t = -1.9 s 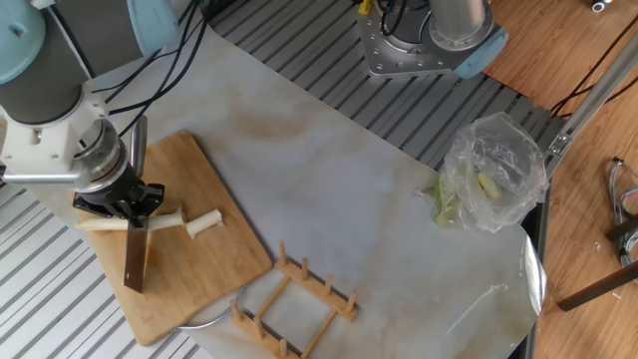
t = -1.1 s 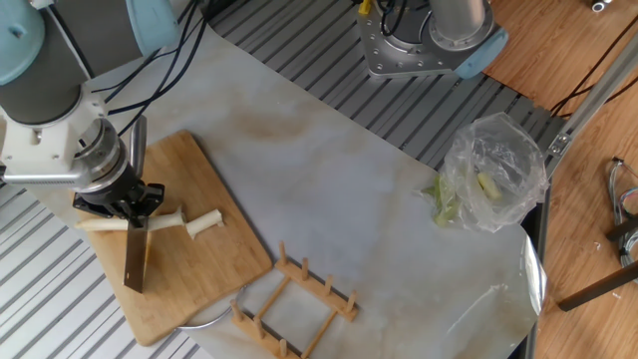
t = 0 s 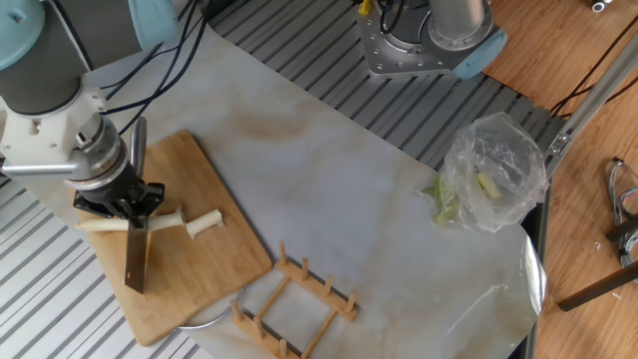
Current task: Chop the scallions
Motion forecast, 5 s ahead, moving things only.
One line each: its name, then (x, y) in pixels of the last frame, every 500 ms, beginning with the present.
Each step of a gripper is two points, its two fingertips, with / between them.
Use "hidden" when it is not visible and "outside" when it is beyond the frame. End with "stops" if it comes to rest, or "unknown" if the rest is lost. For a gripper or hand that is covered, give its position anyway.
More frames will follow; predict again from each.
steel kitchen knife: (137, 211) (134, 214) (135, 214) (131, 218) (132, 223) (132, 224) (133, 225) (133, 226) (133, 219) stops
long white scallion stalk: (133, 222) (131, 225) (131, 225) (128, 228) stops

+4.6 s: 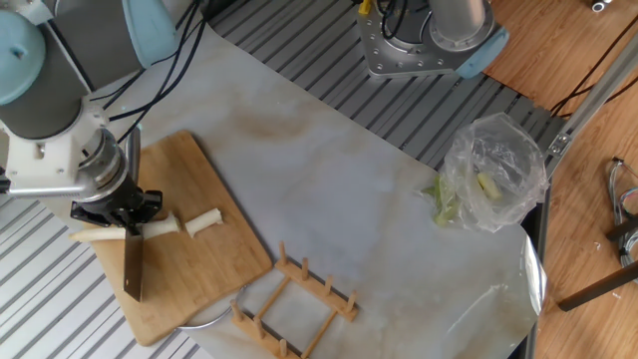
steel kitchen knife: (133, 220) (133, 219) (135, 216) (132, 214) (129, 211) (130, 209) (136, 206) (139, 207) (141, 209) (139, 210) (134, 207)
long white scallion stalk: (129, 230) (129, 230) (130, 226) (128, 224) (126, 222) (129, 221) (136, 220) (138, 220) (137, 220) (135, 220) (131, 217)

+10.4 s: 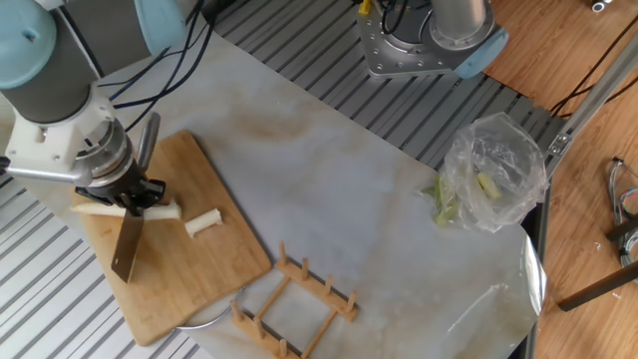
gripper: (141, 211)/(140, 210) (143, 211)/(142, 211) (142, 209)/(141, 209) (140, 214)/(140, 214) (139, 214)/(139, 214) (140, 212)/(139, 212) (141, 219)/(140, 219) (141, 220)/(140, 220) (139, 224)/(138, 224) (138, 215)/(137, 215) (139, 216)/(138, 216)

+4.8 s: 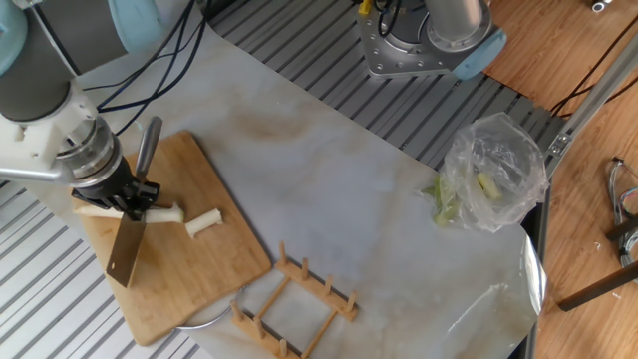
steel kitchen knife: (133, 209) (133, 203) (135, 204) (136, 208) (136, 211) (134, 213) (132, 215) (130, 221) (130, 223) (129, 209) (129, 209)
gripper: (138, 217)/(138, 217) (139, 212)/(138, 212) (142, 212)/(141, 212) (144, 217)/(143, 217) (142, 222)/(141, 222) (140, 221)/(139, 220) (139, 219)/(138, 219) (138, 228)/(137, 228) (136, 231)/(135, 231) (136, 218)/(135, 218) (137, 217)/(136, 217)

